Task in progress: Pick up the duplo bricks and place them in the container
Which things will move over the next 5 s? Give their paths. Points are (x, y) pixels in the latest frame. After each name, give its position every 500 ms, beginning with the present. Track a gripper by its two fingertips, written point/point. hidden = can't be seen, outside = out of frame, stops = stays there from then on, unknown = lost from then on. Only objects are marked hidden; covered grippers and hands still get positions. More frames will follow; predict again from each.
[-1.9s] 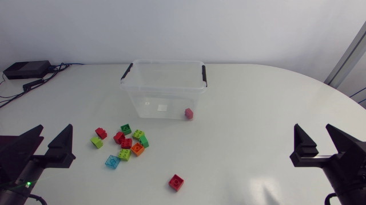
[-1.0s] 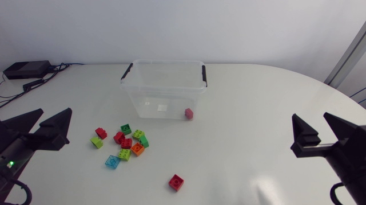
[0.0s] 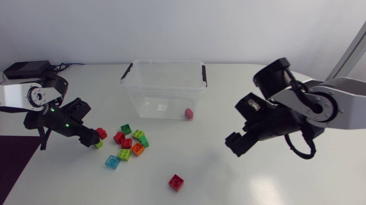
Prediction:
lime green duplo brick: (97, 142) (97, 142) (97, 140) (99, 116) (105, 93) (122, 78) (137, 88) (151, 97) (160, 103) stops
red duplo brick: (176, 183) (176, 183) hidden hidden (177, 180) (181, 164) (179, 140) (177, 116) (173, 100) (169, 98) (169, 98)
robot's left gripper: (86, 136)/(101, 144) (93, 141)/(101, 146) (97, 139)/(102, 142) (93, 114)/(98, 117) (100, 93)/(106, 96) (126, 73)/(132, 75) (124, 67)/(140, 71) (84, 98)/(103, 106) (89, 126)/(104, 134) (95, 126)/(106, 135) (94, 130)/(103, 138)
robot's right gripper: (227, 146)/(246, 131) (207, 173)/(221, 151) (178, 190)/(193, 166) (171, 196)/(184, 174) (170, 190)/(176, 179) (176, 159)/(182, 152) (182, 93)/(190, 88) (176, 71)/(184, 68) (187, 59)/(208, 50) (239, 80)/(269, 69) (288, 87)/(328, 84)

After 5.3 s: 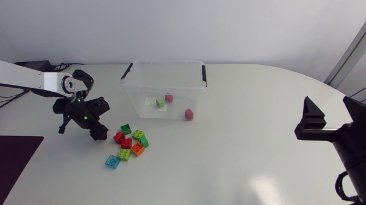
red duplo brick: (102, 134) (105, 128) (112, 80) (134, 94) (155, 107) (155, 107) (155, 107) (155, 107) (155, 107) (155, 107) (155, 103)
red duplo brick: (119, 138) (119, 138) (119, 138) (119, 138) (119, 138) (119, 138) (119, 138) (119, 138) (127, 122) (141, 96) (145, 99)
robot's left gripper: (99, 133)/(107, 141) (102, 130)/(106, 134) (108, 81)/(115, 85) (142, 73)/(149, 76) (125, 73)/(141, 80) (95, 115)/(112, 127) (111, 130)/(124, 140) (118, 140)/(124, 144) (111, 114)/(116, 117) (133, 60)/(139, 63) (122, 71)/(138, 80)
robot's right gripper: (300, 101)/(341, 100) (309, 117)/(350, 119) (305, 123)/(344, 126) stops

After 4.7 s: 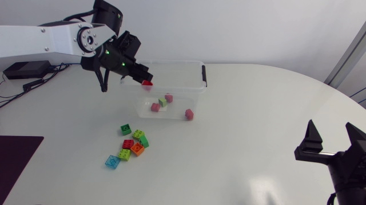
red duplo brick: (155, 107) (156, 100) stops
red duplo brick: (147, 85) (144, 108) stops
dark green duplo brick: (126, 129) (126, 129) (126, 129) (126, 129) (119, 113) (121, 104) (134, 105) (148, 107) (156, 108) stops
robot's left gripper: (139, 74)/(148, 79) (105, 69)/(121, 83) (114, 117)/(122, 132) (122, 120)/(128, 134) (124, 128)/(127, 133) (124, 75)/(128, 82) (151, 77)/(160, 84) (124, 81)/(137, 99) (136, 135)/(144, 154) (144, 140)/(151, 155) (145, 140)/(148, 148)

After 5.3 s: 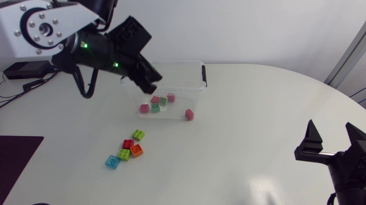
lime green duplo brick: (138, 135) (138, 135) (138, 135) (138, 135) hidden hidden hidden hidden (154, 109) stops
orange duplo brick: (136, 150) (136, 150) (136, 150) (136, 150) (136, 150) (136, 150) (136, 150) (136, 150) (136, 150) (137, 150) (144, 114)
robot's left gripper: (154, 75)/(160, 83) (160, 70)/(170, 76) (124, 61)/(143, 72) (125, 117)/(140, 130) (134, 132)/(143, 140) (133, 109)/(139, 114) (155, 75)/(162, 79) (126, 57)/(143, 68) (131, 133)/(139, 152) (135, 146)/(140, 161) (134, 150)/(136, 157)

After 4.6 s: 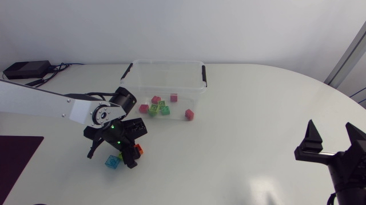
orange duplo brick: (137, 150) (145, 105) (157, 67) (150, 104) (151, 103) stops
red duplo brick: hidden hidden (125, 146) (125, 146) (125, 146) (125, 146) (124, 145) (122, 127) (130, 64) (145, 85) (152, 104)
robot's left gripper: (134, 149)/(138, 161) (137, 133)/(140, 141) (155, 71)/(161, 75) (138, 69)/(153, 74) (98, 117)/(120, 121) (108, 143)/(130, 147) (119, 148)/(133, 150) (119, 135)/(127, 136) (128, 59)/(136, 59) (130, 69)/(148, 74) (116, 107)/(115, 132)

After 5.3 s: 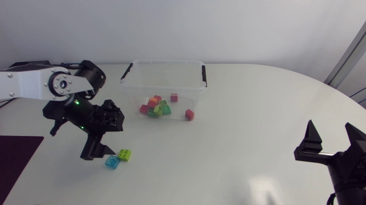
lime green duplo brick: (125, 155) (125, 155) (126, 138) (144, 74) (160, 80) (184, 110) stops
translucent blue duplo brick: (113, 162) (113, 162) (111, 163) (110, 164) (110, 164) (110, 164) (110, 164) (110, 164) (116, 149) (134, 110) (152, 71)
robot's left gripper: (122, 132)/(114, 157) (130, 146)/(121, 168) (123, 153)/(121, 161) (148, 63)/(152, 69) (151, 70)/(162, 74) (102, 97)/(121, 102) (96, 151)/(115, 159) (101, 160)/(120, 169) (108, 163)/(115, 166) (114, 110)/(122, 113) (151, 71)/(157, 72)

